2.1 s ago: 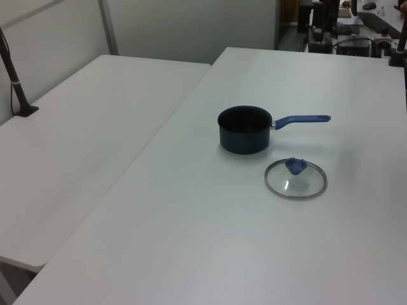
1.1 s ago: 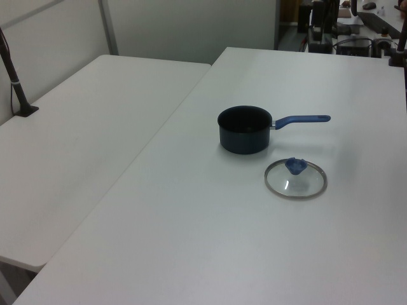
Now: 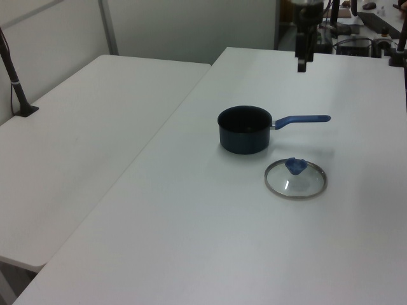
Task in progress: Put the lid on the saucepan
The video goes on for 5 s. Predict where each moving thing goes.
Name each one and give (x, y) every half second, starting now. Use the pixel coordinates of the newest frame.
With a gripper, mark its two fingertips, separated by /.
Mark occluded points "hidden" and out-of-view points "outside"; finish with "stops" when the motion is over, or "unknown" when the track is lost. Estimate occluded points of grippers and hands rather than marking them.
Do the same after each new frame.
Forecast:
glass lid with blue knob: (296, 179) (296, 179) (296, 179) (296, 179) (295, 179) (293, 180) (292, 173) (292, 144) (289, 123) (264, 116) (250, 116)
gripper: (309, 62)/(302, 72) (307, 92)/(302, 104) (309, 120)/(308, 135) (302, 149)/(298, 167) (298, 162)/(293, 181) (294, 166)/(290, 179) (292, 162)/(288, 174) (295, 129)/(290, 139) (294, 107)/(288, 117) (269, 100)/(259, 108) (257, 103)/(245, 111)

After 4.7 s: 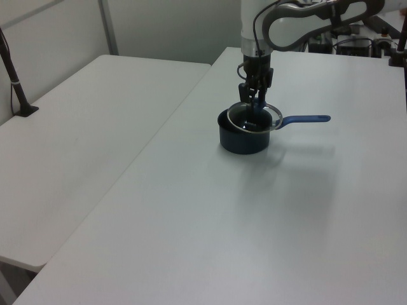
glass lid with blue knob: (254, 117) (248, 116) (243, 117) (241, 118) (241, 118) (243, 119) (245, 119) (246, 118) stops
gripper: (261, 104)/(250, 112) (254, 105)/(242, 111) (250, 107)/(237, 113) (247, 107)/(234, 113) (247, 107)/(234, 113) (250, 108)/(237, 115) (250, 108)/(237, 115) (251, 107)/(239, 113) stops

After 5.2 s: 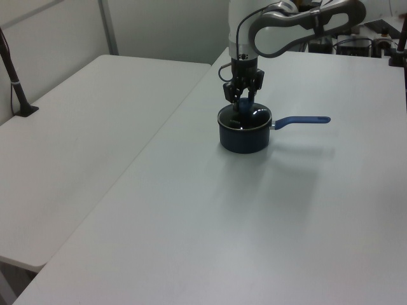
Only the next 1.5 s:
gripper: (250, 104)/(237, 111) (250, 103)/(237, 110) (253, 98)/(233, 107) (273, 80)/(255, 91)

